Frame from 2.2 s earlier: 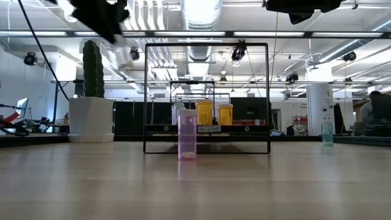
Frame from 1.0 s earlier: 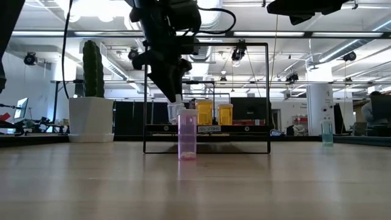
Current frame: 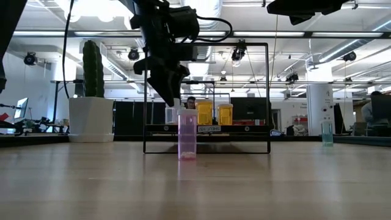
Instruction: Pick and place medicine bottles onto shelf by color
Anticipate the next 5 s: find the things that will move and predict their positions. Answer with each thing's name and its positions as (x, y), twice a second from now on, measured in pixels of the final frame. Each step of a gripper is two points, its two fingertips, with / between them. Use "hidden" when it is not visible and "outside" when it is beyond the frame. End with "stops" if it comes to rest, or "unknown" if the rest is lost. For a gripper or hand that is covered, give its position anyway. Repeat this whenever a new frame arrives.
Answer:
clear pill bottle with white cap: (173, 112) (173, 113) (173, 113) (173, 113) (173, 113) (173, 113) (173, 113) (173, 113) (173, 113) (173, 113) (165, 113)
tall pink pill bottle: (187, 135) (187, 135) (187, 135) (187, 135) (187, 135) (186, 135) (186, 135) hidden hidden (232, 67) (217, 82)
black metal shelf: (207, 107) (207, 107) (207, 107) (207, 107) (207, 107) (207, 107) (207, 107) (207, 107) (207, 107) (207, 107) (194, 107)
robot's left gripper: (176, 105)/(171, 106) (176, 105)/(170, 106) (181, 84)/(172, 86) (151, 39)/(141, 38) (105, 16)/(103, 16) (98, 24)/(96, 24) (101, 29)/(99, 29) (103, 31)/(101, 31) (103, 33)/(102, 33) (105, 34)/(103, 34) (107, 35)/(105, 35)
robot's right gripper: (268, 8)/(268, 8) (268, 8)/(268, 8) (268, 8)/(268, 8) outside (204, 50)/(203, 51) (178, 116)/(185, 107) (186, 125)/(191, 119) (183, 84)/(185, 85) outside (232, 56)/(232, 58) (211, 91)/(211, 93)

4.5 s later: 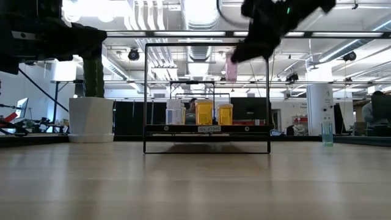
clear pill bottle with white cap: (173, 113) (165, 113) (159, 112) stops
tall pink pill bottle: (232, 67) (217, 82) (213, 92) (212, 101) (197, 109) (194, 109) (197, 111) stops
black metal shelf: (207, 107) (194, 107) (186, 107) stops
robot's right gripper: (232, 56)/(232, 58) (211, 91)/(211, 93) (217, 74)/(217, 75) (212, 98)/(211, 98) (195, 104)/(195, 104) (194, 101)/(194, 103) (195, 104)/(195, 106) (196, 105)/(196, 108) (210, 94)/(208, 100) (291, 78)/(291, 83) (378, 52)/(374, 60)

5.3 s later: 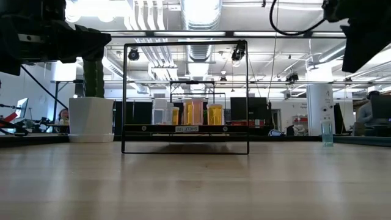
small pink pill bottle: hidden hidden hidden hidden hidden hidden (272, 82) (232, 100) (216, 110) stops
robot's right gripper: (349, 69)/(354, 70) outside outside outside outside outside (307, 68)/(309, 72) (229, 94)/(232, 96) (213, 102)/(215, 103) (217, 104)/(221, 106) (215, 89)/(219, 93)

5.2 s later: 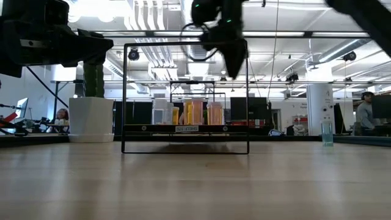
teal pill bottle: (327, 133) (327, 133) (327, 133) (327, 133) (322, 129) (313, 124) (279, 109) (229, 98) (219, 101) (221, 97) (223, 98)
robot's right gripper: (229, 77)/(233, 80) (279, 90)/(279, 90) (301, 91)/(302, 91) (320, 111)/(329, 108) (326, 124)/(335, 121) (324, 125)/(329, 124) (277, 93)/(280, 95) (223, 89)/(225, 90) (218, 95)/(220, 95) (227, 93)/(231, 94) (224, 92)/(231, 94)

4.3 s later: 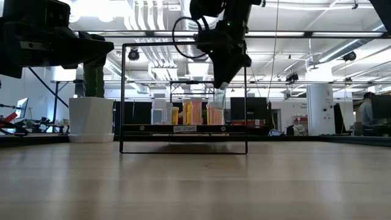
teal pill bottle: (220, 96) (222, 97) (224, 99) (226, 100) (230, 108) (219, 107) (219, 109) stops
robot's left gripper: (112, 46)/(110, 46) (112, 47)/(110, 46) (112, 47)/(110, 46) (112, 47)/(110, 46) (112, 47)/(110, 46) (112, 46)/(110, 46) (112, 46)/(110, 46) (112, 46)/(110, 46) (112, 51)/(110, 51) (110, 52)/(108, 52) (101, 53)/(99, 53)
robot's right gripper: (218, 87)/(221, 88) (227, 95)/(233, 96) (220, 90)/(227, 91) (224, 91)/(225, 92) (230, 99)/(229, 100) (219, 98)/(217, 98) (219, 100)/(217, 100) (215, 97)/(213, 97) (217, 66)/(217, 66) (246, 51)/(246, 51) (284, 46)/(284, 46)

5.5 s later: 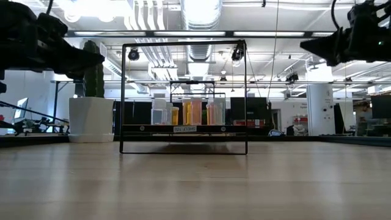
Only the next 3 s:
robot's left gripper: (102, 65)/(102, 65) (106, 74)/(105, 73) (107, 80)/(107, 79) (108, 84)/(107, 83) stops
robot's right gripper: (295, 57)/(295, 57) (298, 75)/(298, 76) (297, 83)/(297, 83) stops

